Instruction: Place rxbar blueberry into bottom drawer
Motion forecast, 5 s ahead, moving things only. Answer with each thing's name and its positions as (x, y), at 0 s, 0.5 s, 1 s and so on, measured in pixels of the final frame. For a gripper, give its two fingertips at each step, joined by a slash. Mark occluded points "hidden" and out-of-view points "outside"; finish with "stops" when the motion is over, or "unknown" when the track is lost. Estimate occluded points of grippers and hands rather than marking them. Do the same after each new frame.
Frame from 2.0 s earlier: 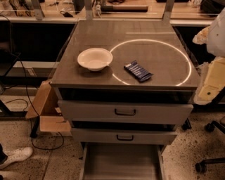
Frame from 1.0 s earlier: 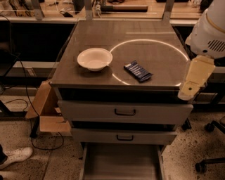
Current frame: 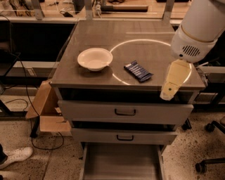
robot gripper with yellow fingers: (166, 98)/(172, 70) (151, 96)/(158, 70) (144, 95)/(152, 70) (137, 92)/(145, 70) (137, 90)/(144, 68) (135, 86)/(143, 65) (133, 82)/(141, 63) (132, 82)/(140, 63) (131, 82)/(140, 64) (130, 83)/(139, 65) (129, 84)/(139, 66)

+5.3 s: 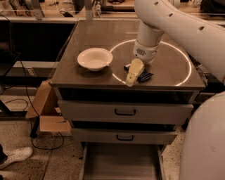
dark blue rxbar blueberry: (139, 71) (139, 71) (137, 72) (135, 74) (135, 75) (135, 75) (140, 70) (146, 70) (149, 71) (154, 79) (158, 88)
robot gripper with yellow fingers: (129, 84)/(139, 67) (131, 84)/(139, 68) (132, 82)/(139, 69) (133, 80)/(138, 71) (133, 82)/(137, 72) (133, 82)/(137, 72) (137, 77)/(142, 67) (145, 77)/(149, 66) (148, 78)/(152, 67) (153, 87)/(157, 75) (155, 96)/(161, 84)

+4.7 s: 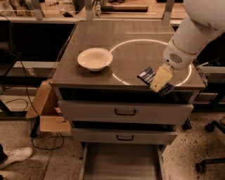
dark blue rxbar blueberry: (156, 82) (158, 92) (157, 104) (158, 113) (156, 126) (154, 138) (153, 142) (151, 146) (149, 153) (141, 161) (141, 164)
robot gripper with yellow fingers: (154, 90)/(159, 77) (155, 100)/(161, 88) (155, 111)/(160, 100) (156, 121)/(161, 109) (154, 135)/(159, 123) (151, 146)/(156, 134) (150, 150)/(156, 139) (148, 155)/(154, 143) (146, 161)/(152, 150) (138, 168)/(144, 157) (137, 171)/(143, 161)

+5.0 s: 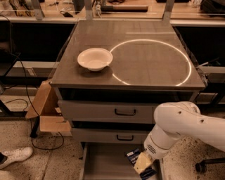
dark blue rxbar blueberry: (141, 164) (137, 169) (135, 171) (128, 174) (126, 175) (126, 175) (123, 174) (122, 175) (119, 176) (116, 176) (113, 175)
robot gripper with yellow fingers: (137, 171)/(143, 161) (133, 174)/(138, 165) (131, 175)/(136, 167) (124, 178)/(130, 170) (123, 178)/(128, 171) (122, 178)/(127, 170) (119, 177)/(124, 170) (118, 177)/(123, 171) (115, 178)/(120, 172) (113, 178)/(118, 172) (110, 177)/(115, 171)

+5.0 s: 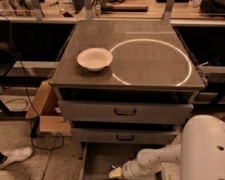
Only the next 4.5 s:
dark blue rxbar blueberry: (113, 175) (111, 174) (110, 174) (104, 172) (104, 173) (103, 173) (103, 174) (103, 175) (104, 177) (104, 179)
robot gripper with yellow fingers: (110, 177)/(115, 171) (108, 176)/(112, 170) (106, 175)/(110, 170) (100, 174)/(105, 169) (100, 174)/(105, 170) (100, 175)/(104, 170) (99, 175)/(104, 171) (99, 175)/(104, 171) (97, 172)/(103, 172) (96, 170)/(102, 172)

